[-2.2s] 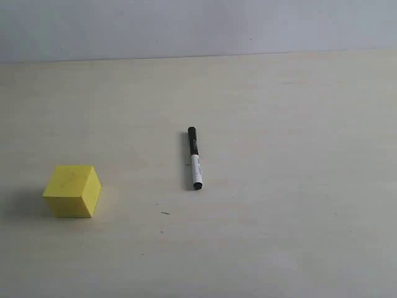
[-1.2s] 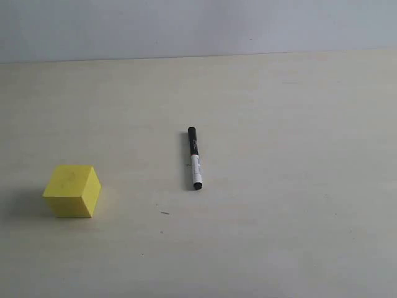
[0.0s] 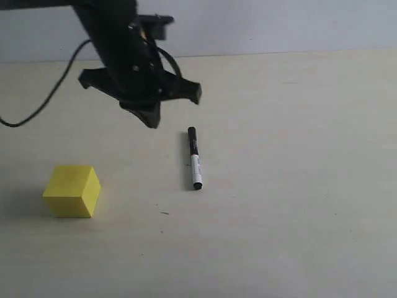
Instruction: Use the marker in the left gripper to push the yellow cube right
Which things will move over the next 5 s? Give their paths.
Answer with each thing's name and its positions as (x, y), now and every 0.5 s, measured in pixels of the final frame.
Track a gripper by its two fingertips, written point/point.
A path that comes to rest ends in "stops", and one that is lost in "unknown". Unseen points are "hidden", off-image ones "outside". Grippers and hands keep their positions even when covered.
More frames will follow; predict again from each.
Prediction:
black and white marker: (195, 158) (195, 158) (195, 158) (195, 158) (182, 124) (163, 73) hidden (1, 180) (0, 193) (25, 196) (30, 194)
yellow cube: (73, 191) (73, 191) (73, 191) (73, 191) (73, 191) (73, 191) (73, 191) (73, 191) (73, 191) (104, 193) (117, 190)
robot's left gripper: (156, 126)/(156, 126) (195, 141)/(201, 142) (185, 160)/(206, 161) (185, 173)/(205, 173) (191, 145)/(203, 147) (33, 68)/(48, 75) outside outside outside (8, 191)/(3, 202) (2, 190)/outside

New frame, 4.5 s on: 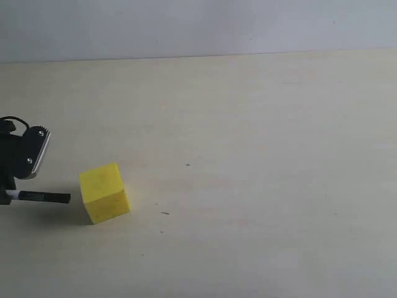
black and white marker: (25, 196) (30, 194) (34, 192) (58, 185) (80, 181) (97, 179) (107, 181) (106, 185) (108, 187) (119, 180) (131, 184)
yellow cube: (104, 193) (117, 190) (129, 187) (132, 187) (143, 187) (161, 188) (175, 189) (182, 191) (189, 192) (199, 189) (207, 188)
robot's left gripper: (8, 191)/(3, 202) (2, 190)/outside (26, 187)/(21, 199) (21, 178)/(17, 190) (53, 177)/(49, 189) (61, 178)/(57, 191) (79, 174)/(76, 186) (102, 183)/(98, 196) (91, 183)/(87, 196) (109, 177)/(105, 190) (127, 180)/(123, 193)

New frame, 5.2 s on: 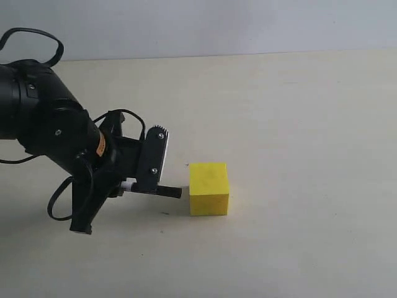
black and white marker: (137, 188) (122, 186) (109, 184) (112, 182) (170, 182) (166, 190) (190, 181) (190, 193) (200, 199) (217, 191) (222, 196)
yellow cube: (209, 189) (209, 189) (209, 189) (215, 189) (242, 192) (249, 193) (256, 195) (265, 202) (281, 205) (309, 204) (314, 205)
robot's left gripper: (121, 182)/(118, 195) (97, 181)/(94, 193) (93, 180)/(91, 192) (88, 185)/(86, 197) (132, 185)/(131, 197) (167, 203)/(164, 216) (175, 181)/(174, 194) (175, 191)/(173, 204) (170, 200)/(169, 212) (201, 190)/(202, 203) (228, 207)/(229, 220)

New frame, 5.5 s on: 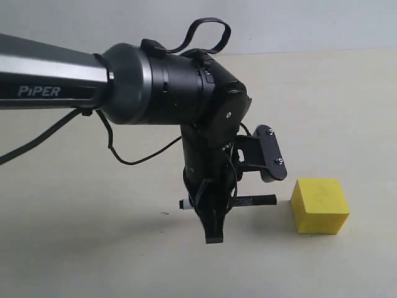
black and white marker: (228, 202) (256, 225) (236, 220) (266, 215) (257, 192) (248, 169) (214, 143) (191, 137) (189, 148) (189, 155) (190, 163)
yellow cube: (319, 206) (324, 207) (324, 207) (340, 206) stops
robot's left gripper: (211, 204)/(212, 217) (237, 225)/(238, 239) (219, 219)/(219, 232) (248, 213)/(249, 227) (242, 206)/(243, 219) (238, 200)/(239, 213) (186, 117)/(198, 120) (192, 149)/(205, 150) (183, 158)/(195, 158) (183, 177)/(195, 177) (186, 178)/(198, 178)

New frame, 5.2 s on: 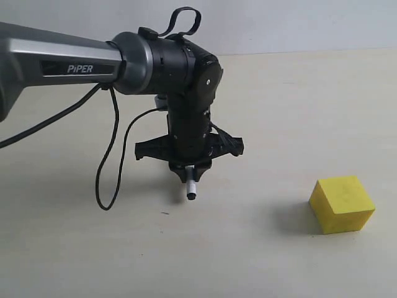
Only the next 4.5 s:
robot's left gripper: (185, 180)/(197, 180) (179, 183)/(203, 182) (194, 162)/(211, 168) (126, 170)/(127, 171) (72, 191)/(73, 191) outside outside outside outside outside

